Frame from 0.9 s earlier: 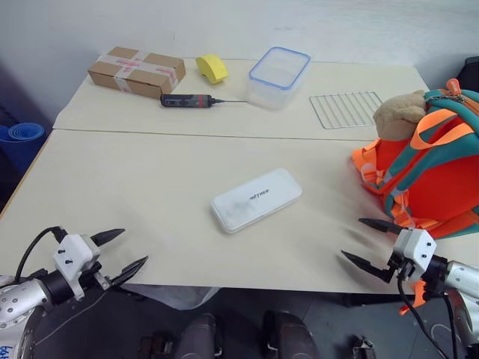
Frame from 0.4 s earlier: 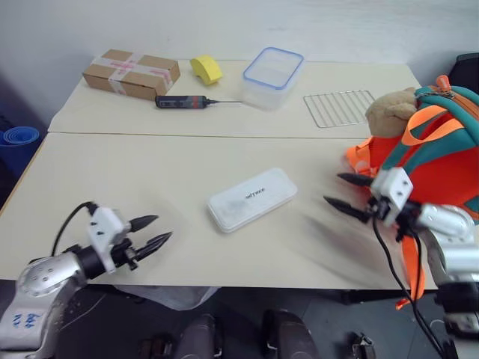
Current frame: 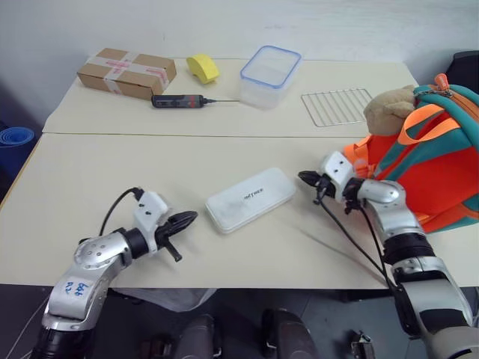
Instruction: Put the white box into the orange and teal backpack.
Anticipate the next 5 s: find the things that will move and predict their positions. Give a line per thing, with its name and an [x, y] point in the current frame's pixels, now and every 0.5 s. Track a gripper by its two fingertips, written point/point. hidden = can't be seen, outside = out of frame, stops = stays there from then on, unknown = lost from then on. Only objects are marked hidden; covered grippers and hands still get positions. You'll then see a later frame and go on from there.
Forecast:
white box: [254, 200] [254, 206] [258, 217] [257, 217] [254, 214] [253, 212] [233, 203] [208, 191] [184, 180] [182, 172] [237, 177]
orange and teal backpack: [438, 165] [438, 165] [438, 165] [438, 165] [438, 165] [438, 165] [417, 164] [391, 163] [364, 162] [345, 194] [349, 200]
plush bear zipper charm: [389, 111] [396, 114] [399, 115] [403, 116] [407, 118] [407, 118] [373, 125] [331, 135] [290, 144] [295, 196] [311, 210]
left gripper: [196, 213]/[198, 215] [207, 217]/[209, 218] [183, 209]/[189, 214] [208, 210]/[219, 206] [224, 211]/[234, 205] [235, 215]/[241, 212] [217, 210]/[223, 207] [193, 202]/[198, 199] [169, 194]/[174, 191] [165, 191]/[170, 187] [213, 190]/[218, 190]
right gripper: [299, 173]/[298, 175] [300, 201]/[299, 204] [308, 224]/[308, 226] [305, 219]/[305, 222] [301, 215]/[301, 217] [313, 226]/[308, 241] [306, 219]/[301, 233] [294, 206]/[290, 215] [281, 193]/[279, 197] [317, 243]/[315, 249] [327, 251]/[325, 257]

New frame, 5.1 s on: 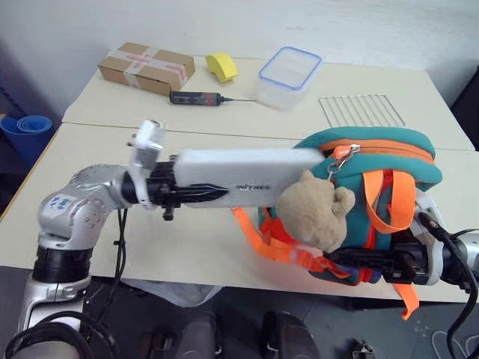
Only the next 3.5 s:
orange and teal backpack: [350, 200] [348, 195] [346, 188] [345, 184] [342, 183] [342, 186] [348, 197] [347, 191]
plush bear zipper charm: [314, 212] [304, 205] [295, 195] [287, 187] [285, 182] [234, 165] [248, 207] [235, 202]
left gripper: [225, 190]/[230, 191] [239, 183]/[242, 197] [242, 172]/[243, 200] [266, 161]/[265, 207] [274, 170]/[277, 196] [222, 156]/[224, 169] [235, 198]/[240, 213] [216, 195]/[223, 218]
right gripper: [327, 251]/[325, 257] [320, 241]/[318, 246] [311, 228]/[309, 232] [301, 221]/[299, 224] [302, 219]/[300, 223] [319, 217]/[316, 222] [334, 219]/[331, 223] [323, 220]/[320, 224]

